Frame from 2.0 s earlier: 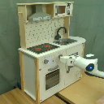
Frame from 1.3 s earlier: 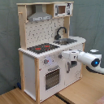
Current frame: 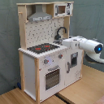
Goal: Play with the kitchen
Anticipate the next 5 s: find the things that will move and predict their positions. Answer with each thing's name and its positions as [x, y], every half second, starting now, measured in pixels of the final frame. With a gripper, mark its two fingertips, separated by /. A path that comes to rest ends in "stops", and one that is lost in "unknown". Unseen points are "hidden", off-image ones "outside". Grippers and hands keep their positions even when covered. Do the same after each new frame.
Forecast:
gripper: [62, 39]/[69, 38] [63, 34]/[69, 32] [63, 29]/[69, 28] [62, 24]/[68, 23] [60, 20]/[66, 19] [60, 17]/[66, 16] [61, 13]/[66, 12] [59, 14]/[65, 13] [56, 14]/[62, 13] [54, 13]/[60, 13] [57, 13]/[57, 13]

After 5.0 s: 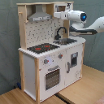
white toy microwave door: [63, 9] [63, 10] [64, 10] [65, 10] [66, 10] stops
gripper: [57, 13]/[57, 13] [57, 13]/[57, 13] [59, 13]/[59, 13] [61, 13]/[61, 13] [64, 13]/[64, 13] [65, 13]/[65, 13] [63, 13]/[68, 13] [66, 9]/[71, 8] [68, 5]/[73, 5] [66, 3]/[71, 4] [65, 2]/[70, 4]

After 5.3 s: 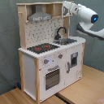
gripper: [64, 1]/[70, 4] [63, 1]/[69, 4] [62, 1]/[68, 5] [61, 1]/[66, 5] [60, 1]/[65, 6] [58, 1]/[63, 7] [57, 1]/[62, 7] [56, 0]/[60, 8] [56, 1]/[59, 9] [55, 3]/[57, 11] [55, 5]/[57, 14]

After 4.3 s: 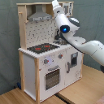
white toy microwave door: [67, 10] [67, 10] [67, 10] [67, 10] [67, 10] [67, 10] [67, 10] [68, 10] [69, 10] [71, 10] [73, 10]
gripper: [55, 2]/[58, 11] [55, 4]/[57, 13] [55, 6]/[56, 15] [56, 6]/[57, 16] [57, 11]/[57, 11] [59, 11]/[59, 11] [57, 11]/[57, 11] [61, 11]/[61, 11] [66, 11]/[66, 11] [70, 10]/[70, 10] [73, 10]/[73, 10]

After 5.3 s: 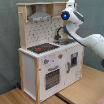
white toy microwave door: [74, 10] [75, 10] [76, 10] stops
gripper: [73, 10]/[73, 10] [75, 11]/[75, 11] [77, 10]/[77, 10] [73, 9]/[73, 14] [72, 7]/[72, 16] [63, 9]/[64, 19] [59, 10]/[61, 18] [56, 13]/[60, 21] [55, 18]/[59, 25] [55, 25]/[60, 31] [55, 31]/[60, 36]

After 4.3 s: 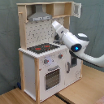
gripper: [55, 23]/[60, 29] [55, 29]/[60, 34] [54, 37]/[59, 42] [51, 48]/[57, 51] [50, 54]/[54, 57] [48, 58]/[53, 62] [46, 59]/[51, 64] [45, 60]/[48, 64] [44, 60]/[47, 64] [46, 62]/[46, 62] [45, 62]/[45, 62]

